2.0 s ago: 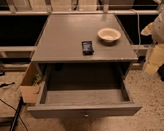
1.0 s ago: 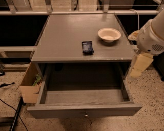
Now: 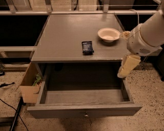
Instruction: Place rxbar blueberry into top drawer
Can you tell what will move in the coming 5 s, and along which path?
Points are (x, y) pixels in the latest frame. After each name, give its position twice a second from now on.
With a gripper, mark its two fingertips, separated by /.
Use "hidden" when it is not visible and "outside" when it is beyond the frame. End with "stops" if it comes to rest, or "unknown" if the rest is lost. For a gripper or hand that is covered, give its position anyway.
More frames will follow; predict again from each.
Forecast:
robot gripper: (120, 36)/(120, 76) (110, 31)/(109, 70) (102, 26)/(99, 65) (93, 28)/(91, 63) (91, 27)/(89, 62) (90, 28)/(88, 58) (88, 30)/(86, 53) (87, 36)/(85, 52) (88, 39)/(87, 53) (90, 42)/(89, 54) (90, 45)/(89, 52)

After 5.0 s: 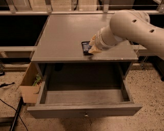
dark blue rxbar snack bar: (88, 48) (88, 48) (88, 48) (88, 48) (88, 48) (88, 48) (88, 48) (87, 47) (87, 47) (94, 48) (98, 50)
robot gripper: (90, 45)/(89, 52) (88, 46)/(87, 53) (87, 46)/(86, 54) (86, 48)/(85, 54) (86, 50)/(85, 53) (86, 50)/(85, 53) (86, 50)/(85, 52) (86, 48)/(86, 51) (87, 46)/(86, 49) (93, 43)/(93, 45) (98, 43)/(99, 45)

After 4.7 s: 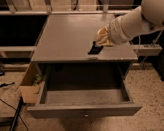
dark blue rxbar snack bar: (96, 48) (99, 50) (101, 54) (103, 62) (103, 70) (100, 76) (98, 78) (96, 79) (96, 78) (95, 79) (93, 79)
robot gripper: (95, 42)/(96, 44) (100, 43)/(100, 46) (102, 46)/(102, 49) (106, 55)/(106, 57) (107, 64)/(107, 67) (103, 69)/(103, 72) (99, 73)/(99, 76) (97, 75)/(97, 77) (97, 75)/(98, 77) (96, 75)/(97, 78) (94, 76)/(95, 79)

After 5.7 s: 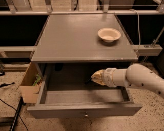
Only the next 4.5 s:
dark blue rxbar snack bar: (90, 80) (90, 83) (89, 85) (89, 86) (89, 86) (89, 86) (88, 85) stops
robot gripper: (91, 77)/(92, 80) (91, 81)/(92, 83) (91, 84)/(91, 86) (92, 85)/(93, 88) (92, 86)/(94, 89) (92, 87)/(93, 89) (92, 88)/(93, 90) (92, 88)/(93, 90) (91, 87)/(92, 89) (90, 86)/(93, 90)

